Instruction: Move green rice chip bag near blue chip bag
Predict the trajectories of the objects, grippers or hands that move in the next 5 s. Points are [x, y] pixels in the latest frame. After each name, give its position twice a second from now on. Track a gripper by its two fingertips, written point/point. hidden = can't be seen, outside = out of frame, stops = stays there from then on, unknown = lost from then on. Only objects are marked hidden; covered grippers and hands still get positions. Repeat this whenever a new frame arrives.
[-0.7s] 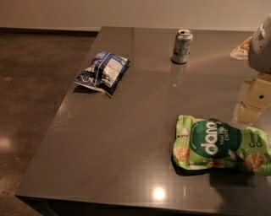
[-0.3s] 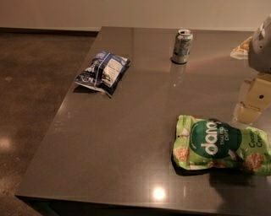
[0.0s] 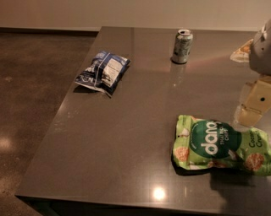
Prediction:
green rice chip bag: [223, 146] [223, 146] [223, 146] [223, 146] [224, 146] [214, 138] [191, 125] [167, 112] [154, 99] [144, 89] [138, 84]
robot gripper: [231, 58]/[241, 127] [227, 85]/[236, 156] [224, 101]/[231, 165] [220, 113]/[226, 165] [216, 124]/[220, 164] [208, 119]/[210, 152] [187, 107]/[188, 138] [164, 94]/[166, 122] [151, 82]/[152, 108] [142, 73]/[143, 98] [136, 69]/[137, 93]

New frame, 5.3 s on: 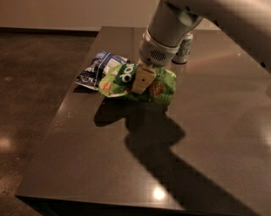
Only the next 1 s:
green rice chip bag: [138, 84] [137, 87] [137, 97]
robot gripper: [135, 69]/[136, 92] [136, 67]/[136, 94] [138, 63]/[135, 100]

